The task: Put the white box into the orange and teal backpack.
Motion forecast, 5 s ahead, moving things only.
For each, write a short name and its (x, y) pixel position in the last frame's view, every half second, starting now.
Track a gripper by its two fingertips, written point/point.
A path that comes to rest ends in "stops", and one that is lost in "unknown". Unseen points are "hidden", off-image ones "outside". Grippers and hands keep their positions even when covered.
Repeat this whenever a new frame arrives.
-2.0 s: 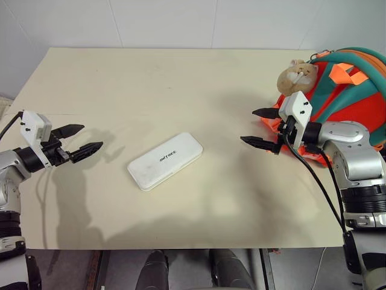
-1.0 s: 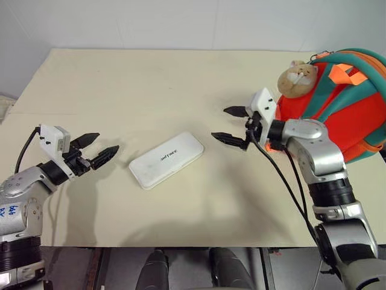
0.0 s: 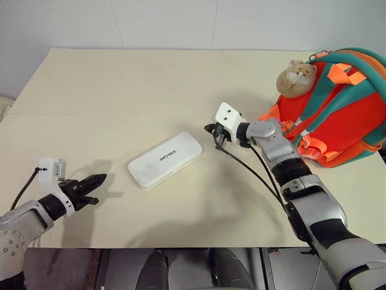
white box: (165, 161) (165, 161) (162, 169) (159, 173) (159, 173) (166, 172) (161, 167) (163, 173) (168, 177) stops
left gripper: (104, 177)/(107, 175) (121, 175)/(123, 173) (127, 169)/(130, 166) (121, 176)/(125, 173) (113, 188)/(116, 186) (125, 183)/(127, 181) (119, 166)/(122, 163) (123, 164)/(126, 162) (129, 166)/(132, 163) (131, 170)/(134, 169) (120, 169)/(123, 167)
right gripper: (204, 126)/(204, 129) (197, 135)/(197, 138) (192, 144)/(193, 146) (192, 149)/(192, 150) (192, 149)/(192, 150) (195, 146)/(196, 148) (197, 155)/(198, 157) (202, 165)/(202, 168) (208, 172)/(208, 174) (210, 173)/(210, 176) (220, 162)/(220, 164)

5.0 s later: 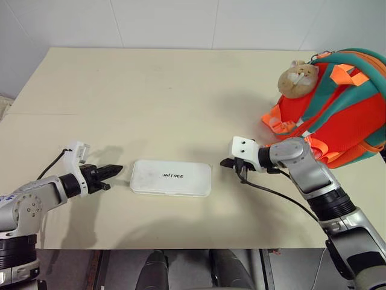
white box: (171, 178) (171, 178) (171, 178) (171, 178) (169, 178) (168, 178) (167, 178) (164, 177) (161, 176) (162, 172) (152, 146)
left gripper: (120, 169)/(123, 167) (94, 139)/(109, 138) (87, 129)/(107, 130) (91, 125)/(109, 139) (109, 153)/(119, 157) (125, 168)/(130, 161) (129, 172)/(134, 164) (134, 174)/(140, 166) (139, 172)/(146, 167) (142, 169)/(147, 164) (131, 147)/(135, 141)
right gripper: (220, 162)/(220, 164) (224, 130)/(220, 146) (227, 128)/(219, 155) (227, 146)/(220, 172) (218, 152)/(212, 179) (212, 152)/(208, 179) (211, 150)/(207, 176) (209, 150)/(205, 177) (206, 152)/(202, 179) (206, 152)/(204, 179) (229, 124)/(217, 147)

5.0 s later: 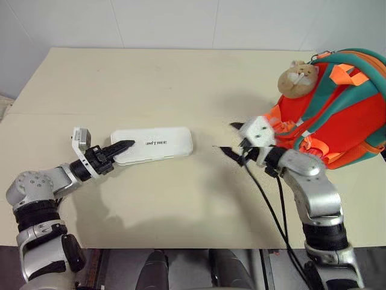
white box: (152, 146) (157, 133) (165, 129) (164, 131) (165, 130) (160, 133) (144, 125) (137, 119) (131, 116) (126, 113) (122, 108)
orange and teal backpack: (339, 108) (340, 109) (346, 106) (343, 108) (342, 108) (341, 108) (330, 105) (299, 107) (260, 117) (254, 128) (254, 136)
plush hamster zipper charm: (297, 80) (299, 81) (309, 74) (304, 77) (302, 77) (303, 76) (283, 78) (247, 94) (208, 118) (202, 136) (205, 146)
left gripper: (131, 147)/(135, 141) (136, 138)/(140, 132) (144, 134)/(148, 129) (144, 135)/(148, 129) (144, 134)/(148, 128) (140, 137)/(143, 132) (125, 130)/(128, 124) (118, 123)/(121, 117) (113, 119)/(116, 114) (106, 115)/(109, 111) (99, 110)/(103, 109)
right gripper: (229, 124)/(217, 147) (316, 118)/(287, 126) (330, 111)/(302, 114) (342, 115)/(313, 118) (328, 108)/(299, 108) (316, 101)/(304, 99) (280, 99)/(274, 95) (251, 109)/(245, 108) (229, 129)/(225, 133) (228, 153)/(228, 159) (235, 165)/(235, 171)

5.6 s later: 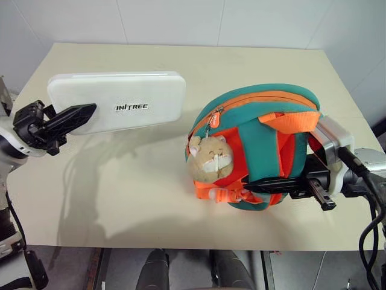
white box: (117, 102) (125, 112) (142, 121) (171, 122) (216, 127) hidden hidden hidden hidden hidden hidden
orange and teal backpack: (255, 144) (253, 141) (252, 138) (253, 135) (252, 134) (251, 134) (251, 134) (251, 134) (249, 134) (248, 133) (246, 133)
plush hamster zipper charm: (210, 159) (210, 156) (208, 152) (203, 147) (202, 144) (195, 142) (193, 140) (191, 139) (181, 132) (168, 124) (155, 117)
left gripper: (90, 103)/(96, 106) (97, 112)/(104, 118) (115, 117)/(121, 126) (146, 111)/(151, 125) (196, 114)/(199, 129) (207, 112)/(211, 130) (189, 106)/(197, 128) (171, 99)/(183, 126) (169, 107)/(180, 131) (161, 105)/(169, 124) (152, 103)/(159, 118)
right gripper: (242, 180)/(244, 187) (241, 175)/(242, 181) (239, 170)/(240, 176) (236, 165)/(237, 171) (234, 165)/(235, 171) (232, 164)/(233, 170) (231, 164)/(232, 170) (231, 163)/(231, 169) (230, 162)/(231, 167) (229, 159)/(230, 165) (229, 156)/(229, 162)

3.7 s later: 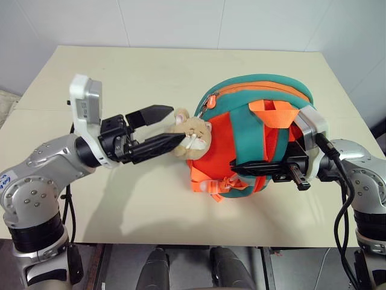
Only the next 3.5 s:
orange and teal backpack: (250, 134) (249, 134) (247, 133) (244, 134) (234, 131) (236, 131) stops
plush hamster zipper charm: (189, 137) (176, 129) (163, 121) (148, 120) (150, 149) (158, 146) (156, 144) (164, 153)
left gripper: (174, 109)/(186, 135) (166, 107)/(176, 128) (157, 104)/(165, 122) (147, 108)/(152, 121) (147, 138)/(152, 150) (156, 135)/(162, 146) (154, 131)/(160, 151) (130, 122)/(138, 146)
right gripper: (230, 163)/(231, 169) (229, 161)/(230, 166) (229, 158)/(230, 164) (227, 157)/(228, 163) (227, 158)/(227, 163) (227, 156)/(227, 161) (225, 150)/(225, 164) (256, 148)/(258, 181)

